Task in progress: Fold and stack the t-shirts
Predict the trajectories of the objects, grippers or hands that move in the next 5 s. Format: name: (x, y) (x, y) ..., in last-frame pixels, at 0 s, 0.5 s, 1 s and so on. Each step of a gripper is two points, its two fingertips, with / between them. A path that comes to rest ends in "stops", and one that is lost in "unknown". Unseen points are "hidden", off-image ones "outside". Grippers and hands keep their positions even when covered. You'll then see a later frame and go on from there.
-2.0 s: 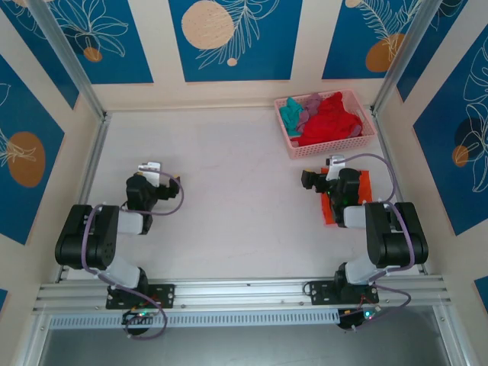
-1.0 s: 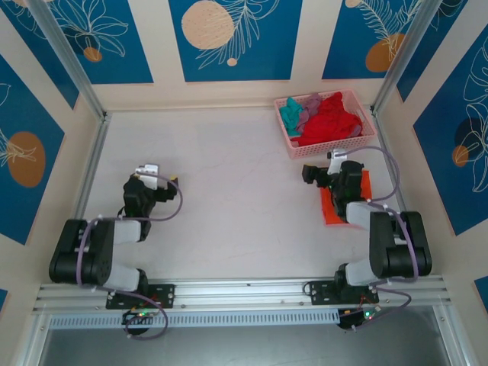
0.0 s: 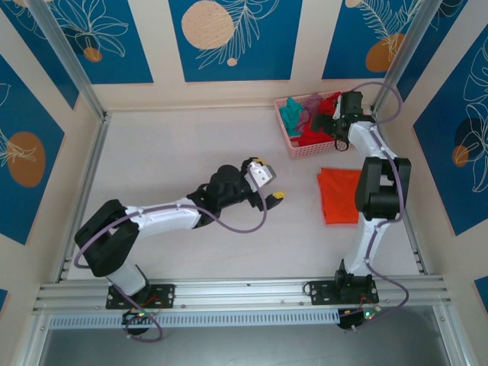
red t-shirt: (328, 122) (326, 123) (311, 117) (287, 107) (250, 117) (230, 157) (227, 165) (230, 165) stops
pink plastic basket: (325, 123) (325, 123) (324, 123) (321, 124) (321, 124) (322, 124) (324, 124) (333, 123) (345, 121) stops
teal t-shirt: (291, 116) (291, 116) (291, 117) (290, 119) (289, 120) (289, 120) (291, 119) (299, 116) (310, 113) stops
mauve t-shirt: (320, 117) (320, 117) (320, 119) (319, 121) (319, 123) (319, 123) (322, 122) (331, 121) (342, 119) stops
robot's left gripper: (267, 166)/(283, 191) (273, 168)/(289, 193) (266, 165)/(284, 188) (252, 154)/(274, 174) (200, 153)/(227, 165) (181, 175)/(208, 179) (193, 176)/(219, 179) (194, 180)/(220, 180) (177, 176)/(201, 165) (180, 188)/(196, 175) (189, 200)/(197, 192)
robot's right gripper: (315, 126)/(336, 132) (329, 126)/(329, 126) (327, 81)/(327, 81) (313, 28)/(313, 28) (239, 56)/(239, 56) (229, 108)/(247, 110) (250, 125)/(269, 127) (267, 124)/(286, 127) (265, 120)/(285, 124) (262, 137)/(283, 141) (274, 154)/(294, 161)

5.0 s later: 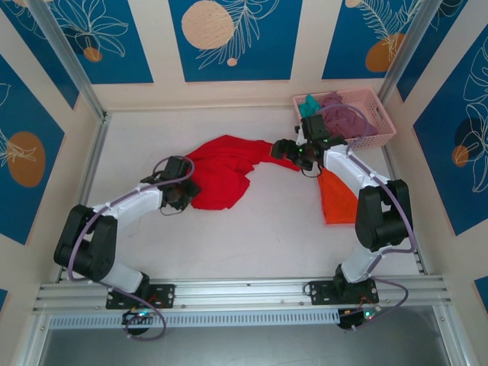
red t-shirt: (233, 166) (232, 166) (230, 165) (226, 166) (224, 163) (222, 159) (254, 161) (278, 164) (276, 167) (274, 170) (266, 169)
robot's left gripper: (189, 200)/(197, 192) (195, 198)/(195, 198) (190, 189)/(190, 189) (184, 189)/(184, 189) (175, 176)/(175, 176) (125, 115)/(125, 115) (104, 98)/(104, 98) (125, 123)/(134, 115) (174, 185)/(197, 172) (209, 205)/(229, 199) (221, 206)/(221, 206)
robot's right gripper: (274, 154)/(294, 161) (283, 154)/(301, 163) (288, 169)/(301, 175) (287, 159)/(292, 161) (295, 141)/(296, 141) (328, 91)/(329, 91) (337, 78)/(338, 78) (293, 77)/(293, 77) (284, 102)/(284, 102) (277, 114)/(278, 114) (283, 119)/(283, 119)

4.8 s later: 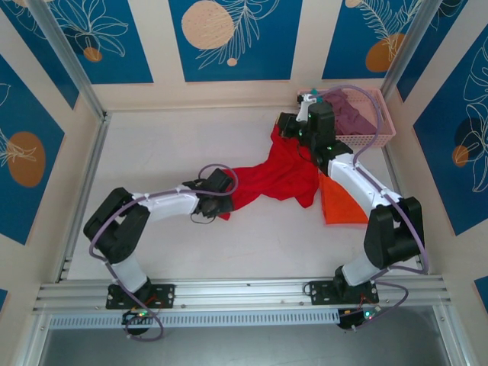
red t-shirt: (273, 172) (256, 164) (240, 161) (228, 174) (221, 169) (220, 169) (220, 168) (230, 169) (243, 170) (251, 169) (253, 168)
robot's left gripper: (218, 210)/(229, 207) (207, 174)/(207, 174) (136, 111)/(136, 111) (138, 109)/(138, 109) (149, 115)/(158, 112) (137, 149)/(162, 137) (134, 169)/(153, 151) (129, 172)/(148, 154) (137, 177)/(158, 161) (148, 197)/(169, 186) (167, 226)/(179, 214)
robot's right gripper: (280, 116)/(280, 116) (296, 105)/(297, 105) (333, 96)/(334, 95) (304, 95)/(305, 95) (271, 89)/(282, 88) (251, 137)/(268, 134) (194, 212)/(205, 201) (223, 209)/(223, 209) (274, 195)/(275, 195) (292, 178)/(293, 178) (291, 175)/(292, 175)

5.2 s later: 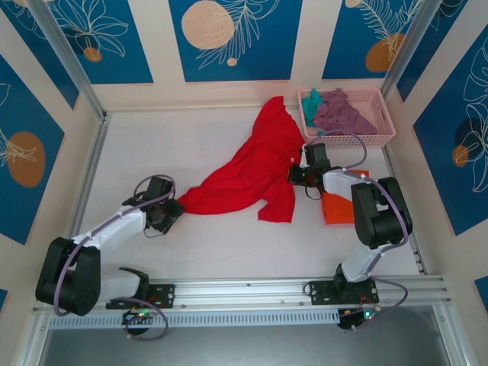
robot's left gripper: (171, 223)/(181, 212) (175, 211)/(175, 211) (166, 189)/(166, 189) (164, 195)/(166, 174) (168, 197)/(182, 179) (195, 197)/(209, 189) (186, 183)/(200, 174) (180, 178)/(195, 169) (173, 178)/(190, 172) (168, 200)/(177, 192) (175, 193)/(177, 192)
robot's right gripper: (291, 175)/(292, 175) (291, 175)/(291, 175) (292, 179)/(293, 179) (293, 179)/(293, 179) (291, 177)/(292, 178) (291, 177)/(292, 178) (292, 181)/(293, 181) (287, 176)/(302, 179) (252, 200)/(267, 196) (251, 205)/(265, 202) (251, 205)/(265, 202)

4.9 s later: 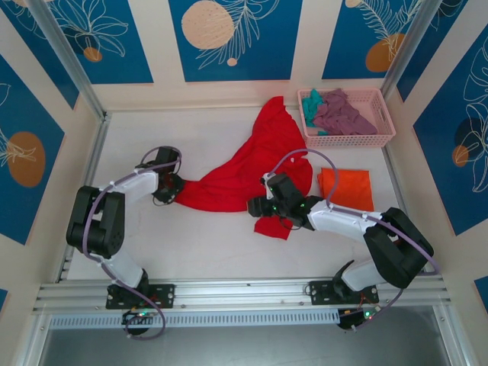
robot's left gripper: (174, 195)/(177, 191) (172, 185)/(172, 184) (170, 183)/(173, 170) (147, 188)/(162, 167) (157, 209)/(167, 202) (163, 202)/(170, 198) (164, 200)/(170, 196) (168, 196)/(170, 195) (169, 196)/(169, 196) stops
robot's right gripper: (251, 205)/(265, 202) (250, 205)/(264, 202) (262, 211)/(275, 213) (275, 206)/(287, 211) (280, 203)/(291, 209) (279, 202)/(289, 208) (278, 202)/(289, 208) (279, 205)/(290, 210) (297, 208)/(309, 215) (300, 219)/(311, 226) (299, 212)/(309, 217)

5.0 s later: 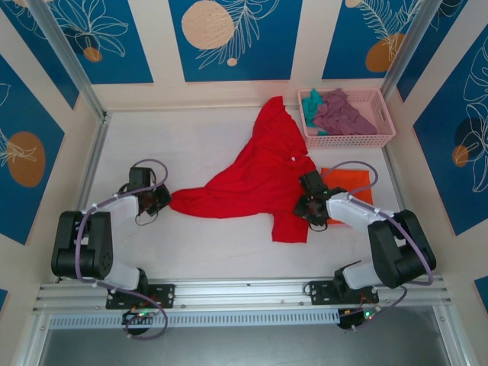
red t-shirt: (261, 177) (261, 176) (258, 164) (256, 151) (238, 121) (210, 78) (218, 143) (225, 145) (214, 78) (212, 104) (215, 156)
robot's left gripper: (169, 198)/(169, 198) (167, 197)/(167, 197) (136, 166)/(136, 166) (146, 147)/(146, 147) (126, 63)/(126, 63) (94, 48)/(94, 48) (115, 118)/(115, 118) (129, 104)/(129, 104) (103, 29)/(103, 29) (93, 93)/(93, 93) (127, 194)/(127, 194)
robot's right gripper: (299, 212)/(309, 216) (304, 207)/(305, 207) (307, 160)/(308, 160) (306, 114)/(307, 114) (287, 39)/(288, 39) (313, 23)/(314, 23) (310, 106)/(310, 106) (290, 80)/(291, 81) (292, 7)/(292, 7) (300, 84)/(300, 84) (283, 201)/(284, 202)

